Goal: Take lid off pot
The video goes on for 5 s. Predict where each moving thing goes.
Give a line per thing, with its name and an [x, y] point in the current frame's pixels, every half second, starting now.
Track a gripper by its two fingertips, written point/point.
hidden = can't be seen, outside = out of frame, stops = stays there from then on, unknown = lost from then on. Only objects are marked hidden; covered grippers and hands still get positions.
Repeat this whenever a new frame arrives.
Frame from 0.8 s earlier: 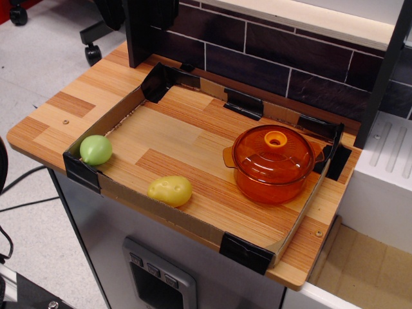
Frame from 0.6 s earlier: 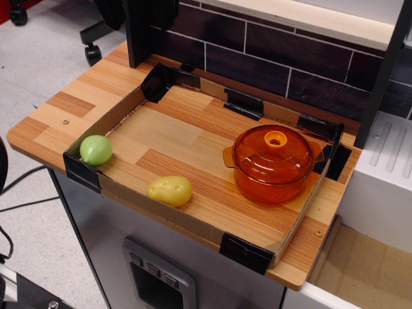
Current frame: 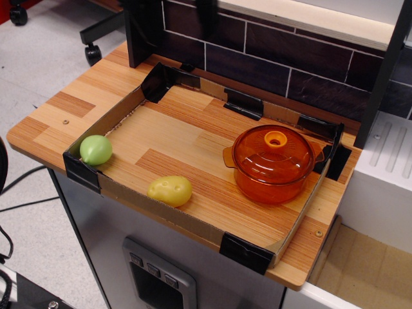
orange transparent pot lid: [274, 153] [274, 153] [274, 153] [274, 153] [271, 154] [269, 154] [282, 133] [228, 113] [185, 98] [176, 100] [175, 107]
black robot gripper: [153, 44]/[208, 38] [208, 74]/[265, 68] [225, 102]/[281, 101] [242, 131]/[297, 133] [250, 145]/[293, 148] [256, 154]/[285, 155] [269, 131]/[299, 131] [213, 112]/[242, 111] [171, 97]/[199, 96] [164, 99]/[189, 98] [164, 106]/[188, 105]

